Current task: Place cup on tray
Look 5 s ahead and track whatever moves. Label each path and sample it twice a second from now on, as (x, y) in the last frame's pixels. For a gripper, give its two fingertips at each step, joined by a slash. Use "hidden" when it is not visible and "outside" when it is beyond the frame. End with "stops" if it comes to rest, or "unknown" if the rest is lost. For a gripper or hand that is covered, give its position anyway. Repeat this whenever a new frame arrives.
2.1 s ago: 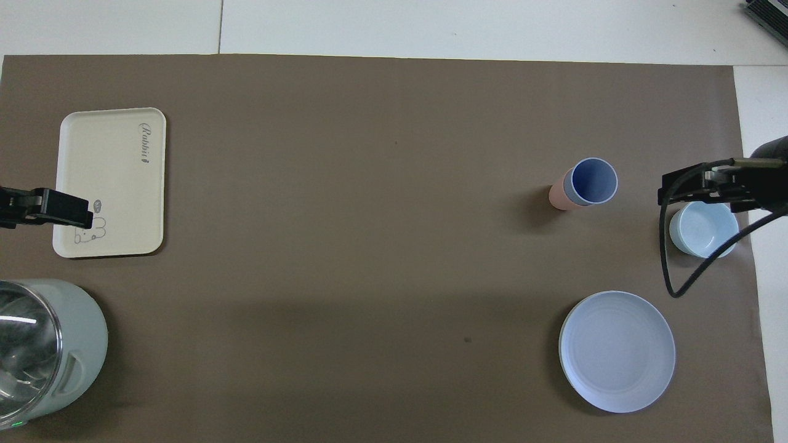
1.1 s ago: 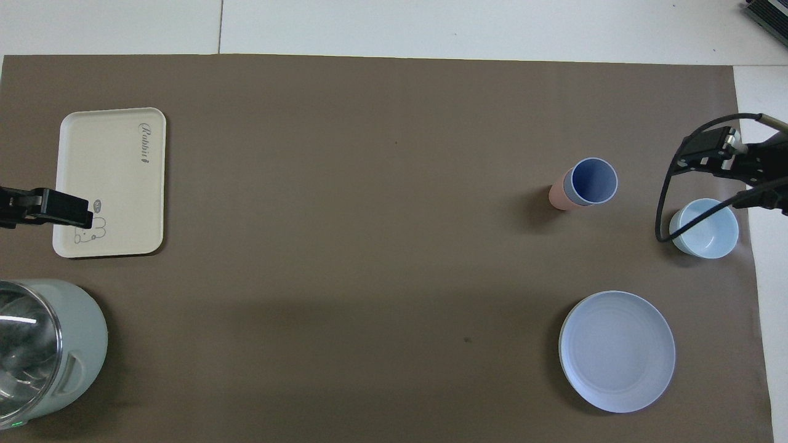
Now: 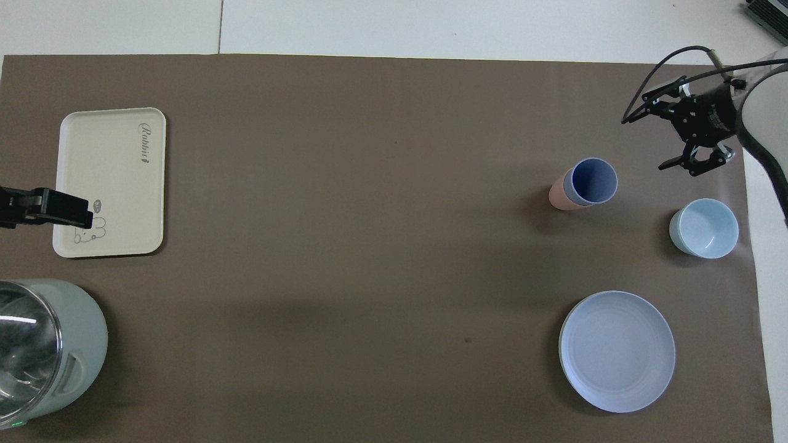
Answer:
blue cup: (585, 185) (585, 185) (585, 185) (585, 185) (581, 187) (564, 189) (514, 183) (446, 176) (393, 174) (384, 174) (384, 171)
pink cup: (576, 190) (576, 190) (576, 190) (576, 190) (572, 191) (560, 191) (514, 186) (450, 182) (399, 180) (390, 178) (391, 178)
robot's left gripper: (84, 219)/(12, 220) (84, 219)/(12, 220) (84, 219)/(12, 220) (84, 219)/(12, 220) (84, 219)/(12, 220) (82, 220)/(10, 221) (104, 209)/(38, 221) (225, 164)/(172, 197) (359, 176)/(312, 205) (374, 166)/(336, 192) (360, 172)/(355, 176)
robot's right gripper: (660, 163)/(632, 121) (628, 176)/(606, 136) (602, 187)/(582, 150) (588, 199)/(570, 162) (577, 206)/(559, 167) (556, 211)/(544, 177) (509, 211)/(496, 177) (442, 206)/(433, 169) (400, 206)/(395, 167) (393, 206)/(388, 166) (394, 204)/(390, 164)

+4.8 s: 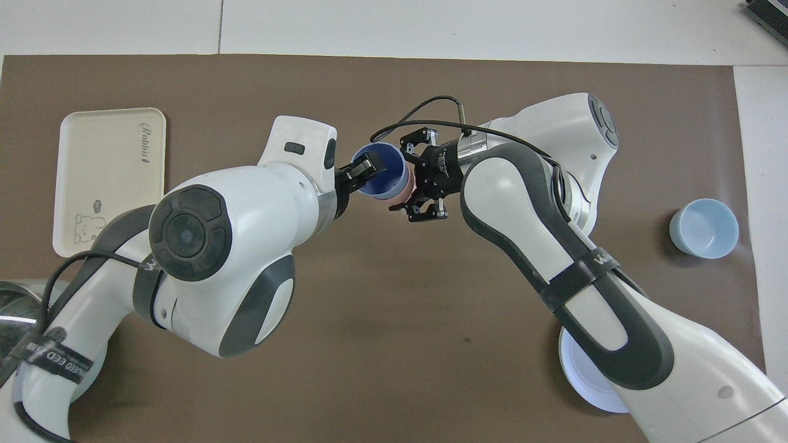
blue cup: (384, 174) (384, 167) (322, 152) (171, 144) (94, 170) (109, 186) (109, 186) (108, 186) hidden (108, 186) (108, 186)
pink cup: (390, 178) (393, 176) (392, 176) (438, 156) (551, 167) (592, 183) (594, 190) stops
robot's left gripper: (367, 167)/(349, 181) (358, 172)/(356, 174) (282, 160)/(279, 163) (94, 154)/(91, 156) (47, 173)/(44, 175) (84, 182)/(74, 187) (85, 180)/(37, 190) (105, 217)/(45, 211) (185, 235)/(127, 232) (168, 212)/(106, 213) (108, 199)/(38, 198)
robot's right gripper: (393, 206)/(388, 166) (394, 202)/(391, 162) (395, 202)/(391, 162) (451, 183)/(452, 144) (538, 190)/(541, 156) (577, 205)/(579, 171) (579, 213)/(581, 180) (581, 214)/(583, 179) (600, 221)/(601, 181) (651, 218)/(637, 179) (710, 215)/(671, 192)

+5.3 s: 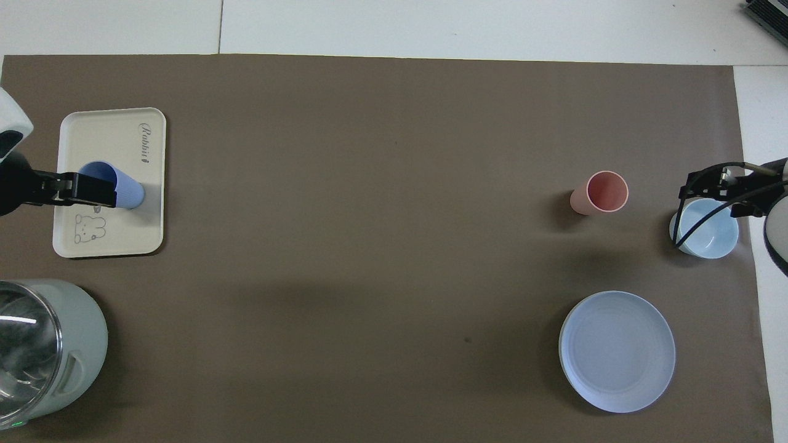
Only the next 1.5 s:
robot's left gripper: (108, 198)/(39, 197) (107, 212)/(37, 210) (108, 216)/(37, 214) (93, 215)/(22, 215)
robot's right gripper: (731, 209)/(682, 193) (711, 215)/(649, 211) (751, 222)/(682, 216) (750, 208)/(681, 202)

